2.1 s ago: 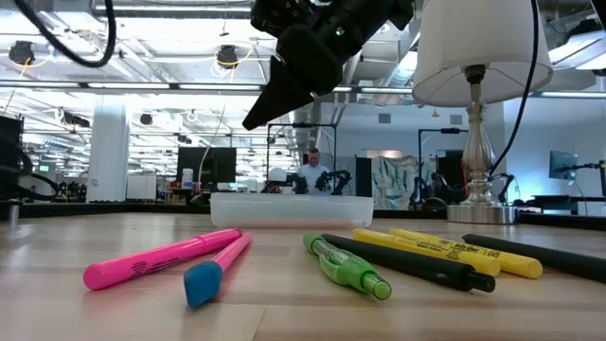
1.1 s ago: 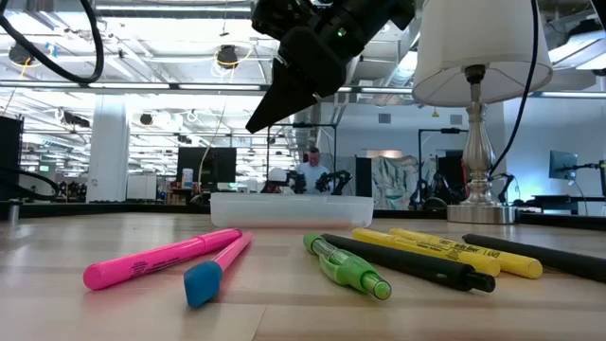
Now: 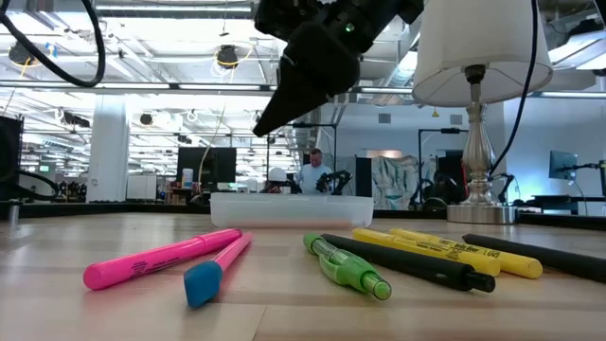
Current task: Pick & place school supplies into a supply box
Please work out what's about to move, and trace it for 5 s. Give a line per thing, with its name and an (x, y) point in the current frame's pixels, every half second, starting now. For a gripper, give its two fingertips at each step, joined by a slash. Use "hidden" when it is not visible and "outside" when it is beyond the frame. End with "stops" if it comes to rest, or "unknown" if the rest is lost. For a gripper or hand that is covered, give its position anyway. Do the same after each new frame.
yellow wooden pencil: hidden hidden hidden (16, 230) (39, 227) (36, 228) (30, 228) (30, 228) (30, 228) (30, 228) (50, 225)
robot's left gripper: outside outside outside (79, 230)/(77, 230) (105, 228)/(94, 230) (40, 238)/(23, 240) (7, 240)/outside (21, 238)/(10, 241) (23, 238)/(16, 240) (28, 239)/(24, 240) (53, 231)/(50, 232)
robot's right gripper: (257, 132)/(257, 131) (293, 151)/(291, 150) (315, 150)/(312, 145) (317, 150)/(314, 145) (338, 156)/(335, 150) (338, 156)/(335, 150) (334, 154)/(332, 148) stops

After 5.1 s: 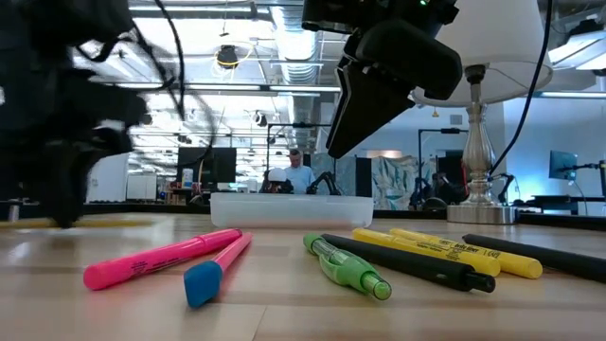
yellow wooden pencil: (55, 224) (98, 192) (176, 163) (262, 145) (278, 160) hidden hidden hidden hidden hidden hidden
robot's left gripper: (70, 227)/(68, 227) (91, 211)/(88, 212) (205, 153)/(204, 153) (274, 133)/(274, 133) (291, 167)/(290, 167) (286, 174)/(285, 175) (287, 171)/(285, 174) (225, 133)/(206, 134) (177, 91)/(160, 94) (167, 77)/(151, 79) (167, 79)/(151, 80)
robot's right gripper: (333, 153)/(331, 148) (355, 158)/(352, 152) (394, 156)/(393, 148) (404, 149)/(404, 142) (405, 146)/(404, 138) (405, 146)/(404, 138) (401, 144)/(401, 136) (400, 143)/(408, 139) (453, 175)/(471, 177) (480, 180)/(503, 184) (517, 236)/(538, 233)

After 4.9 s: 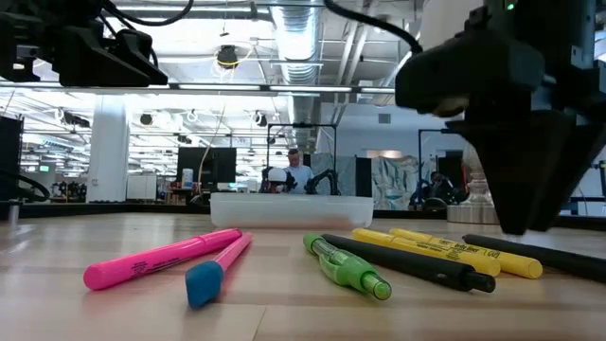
black pen: (547, 258) (548, 256) (553, 253) (572, 250) (584, 247) (592, 240) (553, 202) (477, 168) (390, 167) (303, 167) (303, 170)
robot's left gripper: (167, 79)/(151, 80) (167, 81)/(152, 82) (167, 81)/(151, 83) (167, 81)/(151, 83) (167, 82)/(151, 83) (167, 82)/(151, 83) (167, 82)/(151, 83) (166, 84)/(150, 85) (161, 97)/(145, 98) (154, 111)/(138, 110) (149, 120)/(133, 118)
robot's right gripper: (515, 230)/(536, 228) (516, 257)/(536, 252) (544, 268)/(557, 263) outside outside outside (579, 224)/(580, 222) (440, 157)/(441, 156) (350, 164)/(351, 163) (301, 168)/(302, 167) (301, 171)/(302, 170)

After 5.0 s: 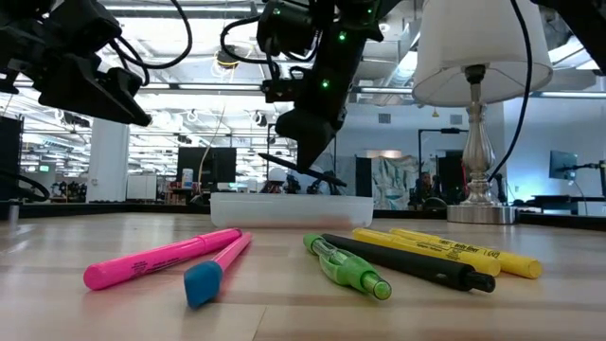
pink highlighter: (161, 258) (161, 258) (161, 258) (161, 258) (161, 258) (161, 258) (167, 256) (177, 253) (187, 250) (179, 247) (157, 242)
pink pencil with blue eraser: (220, 264) (220, 264) (220, 264) (220, 264) (220, 264) (220, 264) (242, 264) (280, 264) (318, 263) stops
robot's left gripper: (149, 120)/(133, 118) (148, 121)/(133, 118) (148, 121)/(133, 118) (149, 120)/(133, 118) (138, 89)/(104, 83) (175, 121)/(134, 125) (227, 221)/(181, 229) (193, 265)/(145, 270) (165, 286)/(140, 289) (161, 288)/(142, 290) (98, 258)/(84, 258)
robot's right gripper: (301, 171)/(302, 170) (301, 171)/(302, 170) (297, 171)/(299, 168) (334, 165)/(335, 163) (395, 121)/(397, 117) (410, 95)/(413, 91) (414, 93)/(417, 89) stops

